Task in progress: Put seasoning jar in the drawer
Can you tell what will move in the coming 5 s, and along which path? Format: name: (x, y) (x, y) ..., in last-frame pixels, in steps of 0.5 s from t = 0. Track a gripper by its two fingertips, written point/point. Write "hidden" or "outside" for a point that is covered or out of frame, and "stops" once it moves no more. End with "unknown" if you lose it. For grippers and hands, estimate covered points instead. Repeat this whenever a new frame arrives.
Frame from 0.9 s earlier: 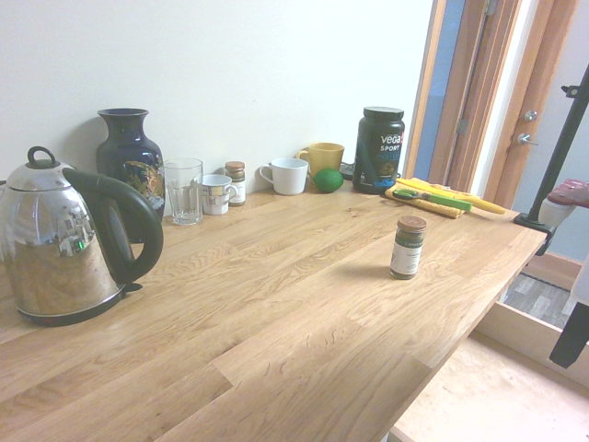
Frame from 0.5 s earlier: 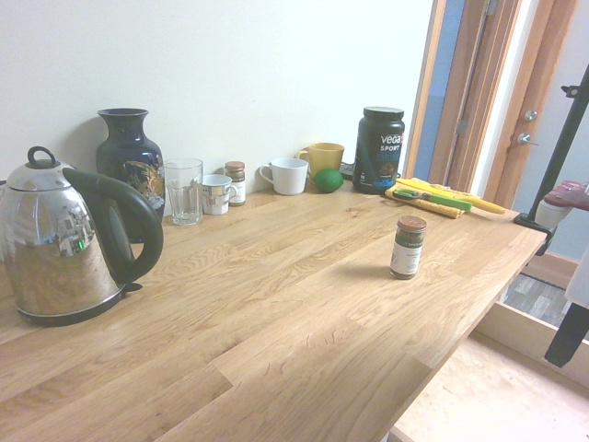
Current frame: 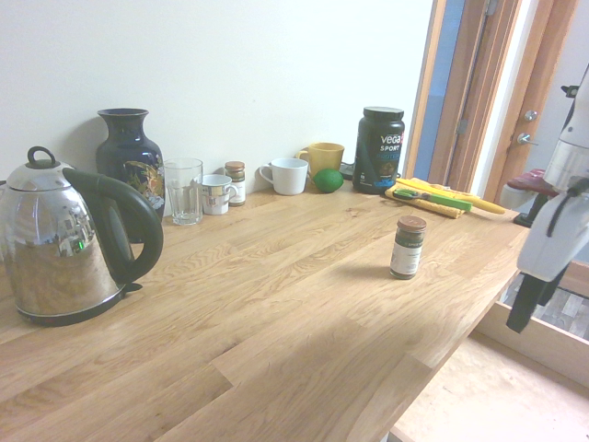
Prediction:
seasoning jar with copper lid: (407, 248) (407, 248) (407, 248) (407, 248) (408, 248) (408, 245) (408, 241) (408, 238) (448, 237) (547, 305) hidden
robot gripper: (514, 330)/(541, 303) (471, 304)/(500, 282) (432, 283)/(462, 265) (410, 277)/(440, 261) (400, 279)/(429, 264) (395, 274)/(421, 261) (391, 268)/(414, 257) (387, 261)/(407, 252) (423, 263)/(443, 253) (515, 332)/(534, 317) (574, 393)/(582, 374)

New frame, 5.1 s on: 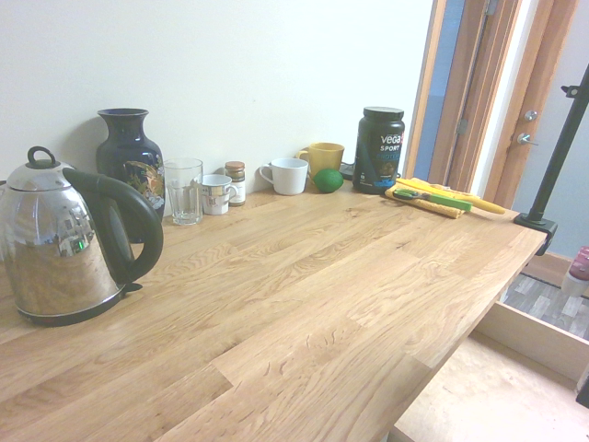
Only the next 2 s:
robot gripper: (584, 405)/(587, 385) (564, 434)/(585, 413) (555, 437)/(577, 423) (546, 440)/(570, 433) (538, 440)/(563, 440)

